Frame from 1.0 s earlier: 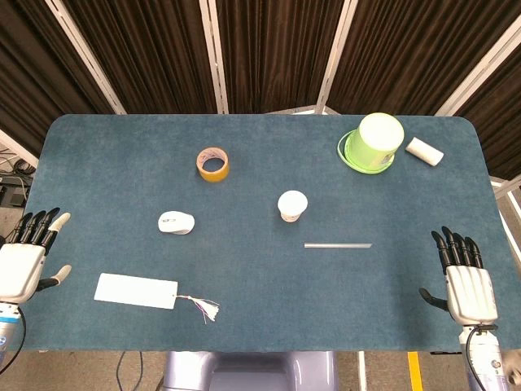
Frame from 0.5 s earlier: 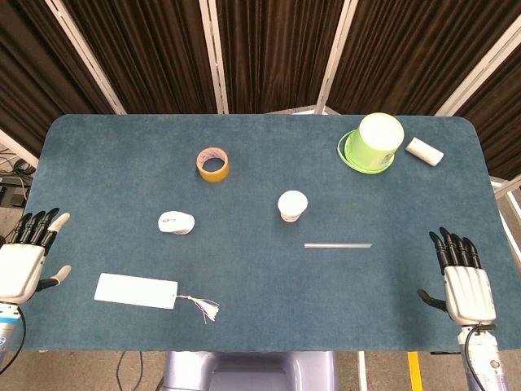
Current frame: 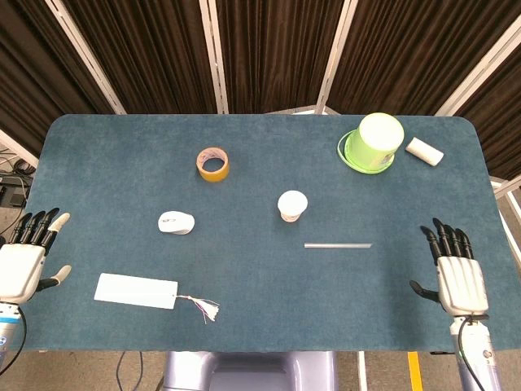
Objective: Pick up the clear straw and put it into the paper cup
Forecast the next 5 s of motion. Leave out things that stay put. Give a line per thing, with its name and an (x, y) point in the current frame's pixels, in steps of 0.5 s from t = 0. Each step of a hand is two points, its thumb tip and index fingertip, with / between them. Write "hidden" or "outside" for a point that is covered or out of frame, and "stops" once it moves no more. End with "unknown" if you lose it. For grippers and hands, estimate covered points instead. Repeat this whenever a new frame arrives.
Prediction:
clear straw: (338, 245) (338, 245) (338, 245) (338, 245) (338, 245) (338, 245) (337, 247) (335, 246) (328, 227) (322, 198) (312, 185)
right robot hand: (411, 283)/(422, 227) (372, 264)/(374, 242) (352, 254)/(355, 237) (346, 252)/(348, 236) (341, 251)/(339, 239) (338, 250)/(336, 242) (335, 249)/(335, 244) (333, 248)/(332, 243) (327, 232)/(328, 225) (322, 203)/(325, 197) (311, 188)/(315, 183)

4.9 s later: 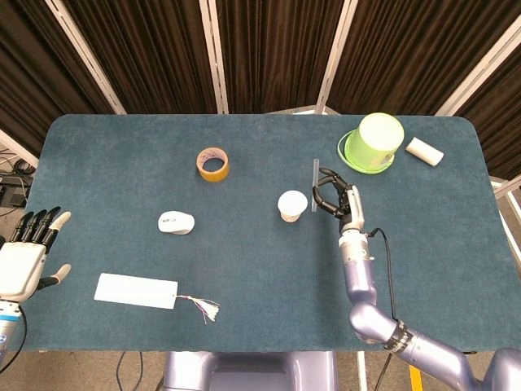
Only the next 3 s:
clear straw: (315, 186) (300, 183) (297, 182) (297, 183) (297, 187) stops
right robot hand: (314, 188)/(318, 183) (300, 186)/(304, 181) (296, 184)/(300, 180) (298, 186)/(301, 181) (301, 190)/(306, 180) (324, 213)/(332, 187) (356, 244)/(367, 196)

